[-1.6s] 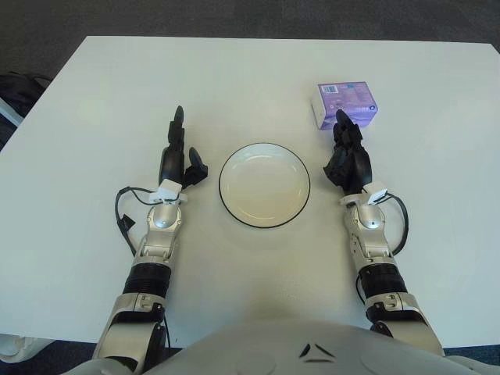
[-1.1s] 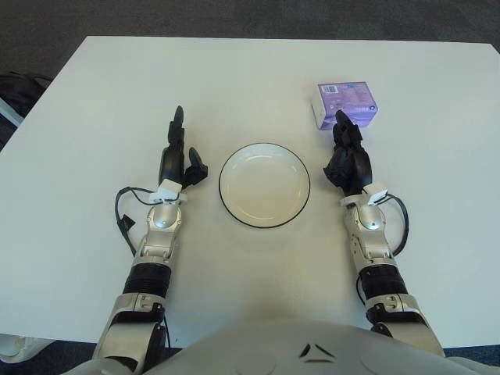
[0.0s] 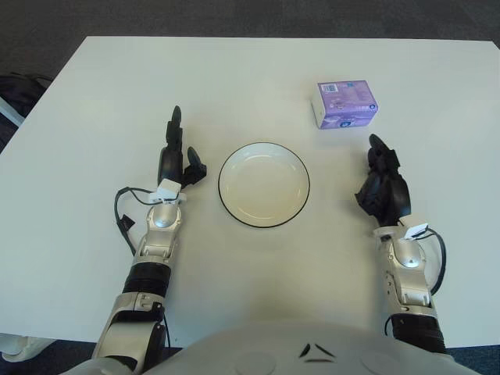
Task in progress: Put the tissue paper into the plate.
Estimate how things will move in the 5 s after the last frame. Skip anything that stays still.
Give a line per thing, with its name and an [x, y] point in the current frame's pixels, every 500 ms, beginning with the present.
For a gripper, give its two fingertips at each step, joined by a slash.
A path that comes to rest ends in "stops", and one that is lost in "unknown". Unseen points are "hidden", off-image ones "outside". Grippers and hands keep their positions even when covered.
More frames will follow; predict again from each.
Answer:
right gripper: [373, 175]/[372, 135] [394, 138]/[395, 94] [415, 101]/[419, 53] [415, 79]/[426, 27] [410, 60]/[429, 5] [395, 75]/[401, 16] [376, 97]/[365, 36] [359, 119]/[333, 56] [349, 130]/[319, 75] [348, 127]/[322, 71] [344, 125]/[323, 70]

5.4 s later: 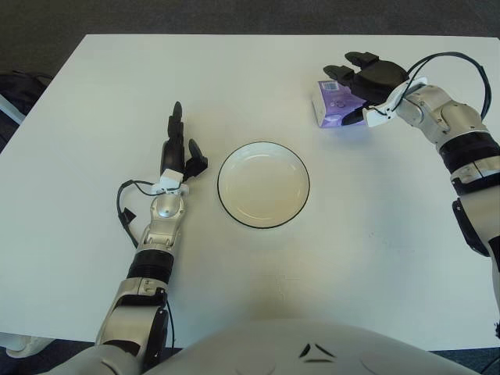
right gripper: [342, 123]/[324, 69] [346, 120]/[331, 70] [348, 122]/[335, 73] [352, 124]/[339, 75] [353, 125]/[339, 77] [351, 126]/[338, 77] [347, 126]/[335, 77] [339, 123]/[327, 75] [334, 119]/[323, 68] stops

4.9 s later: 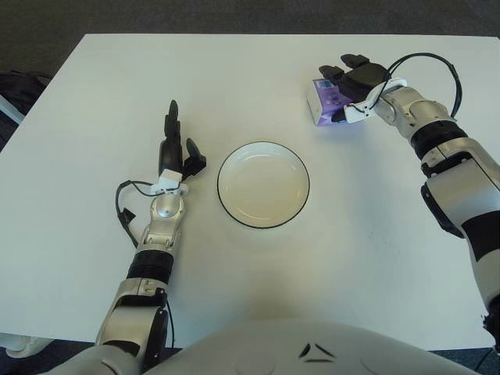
purple tissue pack: [337, 102] [338, 102] [338, 103] [338, 103] [339, 103] [340, 105] [343, 111] [343, 114] [338, 112] [324, 84] [298, 77]
left gripper: [188, 139]/[173, 101] [188, 139]/[172, 100] [187, 139]/[171, 100] [186, 139]/[171, 100] [185, 139]/[169, 100] [183, 139]/[167, 100] [181, 138]/[163, 99] stops
right gripper: [332, 120]/[320, 69] [333, 124]/[319, 73] [333, 129]/[318, 78] [334, 132]/[318, 80] [332, 132]/[317, 81] [329, 133]/[320, 85] [328, 134]/[325, 93] [328, 137]/[324, 98] [326, 135]/[318, 97] [313, 111]/[303, 66] [298, 109]/[279, 53]

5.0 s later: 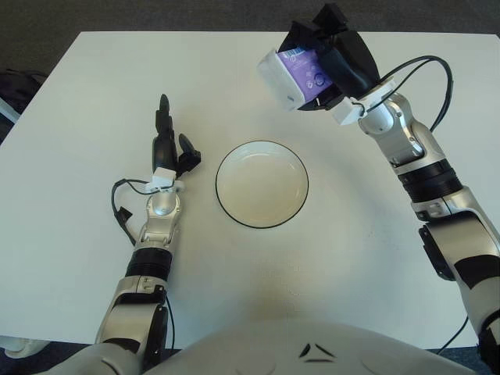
purple tissue pack: [298, 77] [283, 101] [279, 131] [279, 159] [280, 174] [273, 179] [270, 180] [266, 179] [262, 172] [260, 169] [256, 168]
left gripper: [181, 134]/[164, 95] [183, 136]/[166, 97] [184, 134]/[168, 94] [184, 132]/[168, 90] [185, 133]/[171, 90] [187, 134]/[172, 89] [188, 139]/[174, 95] [190, 144]/[176, 99] [194, 146]/[180, 102] [193, 143]/[178, 100] [192, 139]/[177, 97]
right gripper: [298, 109]/[279, 53] [290, 137]/[259, 76] [293, 164]/[251, 111] [298, 189]/[250, 143] [301, 204]/[251, 160] [298, 207]/[244, 165] [295, 209]/[241, 167] [291, 208]/[237, 166] [284, 201]/[234, 158] [281, 198]/[232, 155] [275, 196]/[227, 150]

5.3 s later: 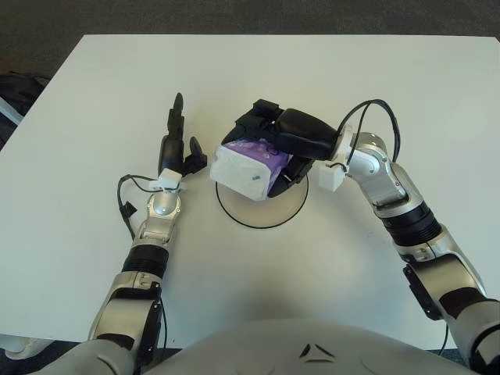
purple tissue pack: [252, 168] [252, 170] [259, 171] [260, 170] [259, 169] [260, 164] stops
left gripper: [193, 138]/[180, 94] [192, 140]/[186, 91] [193, 143]/[192, 90] [193, 143]/[192, 89] [187, 139]/[181, 84] [183, 133]/[173, 85] [182, 131]/[168, 88] [182, 131]/[166, 91] [182, 133]/[166, 94] [183, 136]/[167, 96] [184, 139]/[169, 99]
right gripper: [269, 195]/[222, 143] [268, 194]/[209, 130] [277, 190]/[213, 130] [279, 190]/[216, 130] [283, 183]/[220, 123] [306, 123]/[256, 75] [336, 51]/[299, 21] [361, 35]/[325, 15] [364, 67]/[327, 46] [358, 96]/[326, 71] [354, 118]/[330, 88]

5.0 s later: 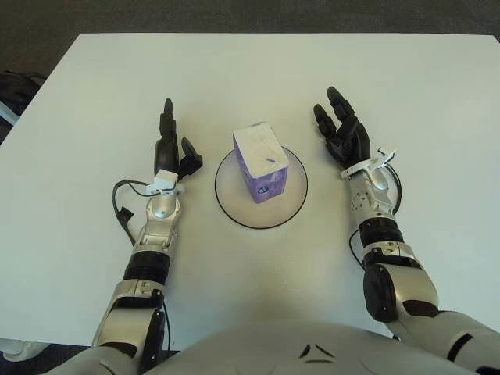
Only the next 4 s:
right gripper: [354, 118]/[330, 88] [342, 130]/[332, 95] [331, 135]/[334, 95] [320, 141]/[336, 94] [311, 145]/[337, 94] [313, 144]/[337, 95] [327, 140]/[341, 97] [333, 139]/[338, 99] [335, 140]/[334, 102]

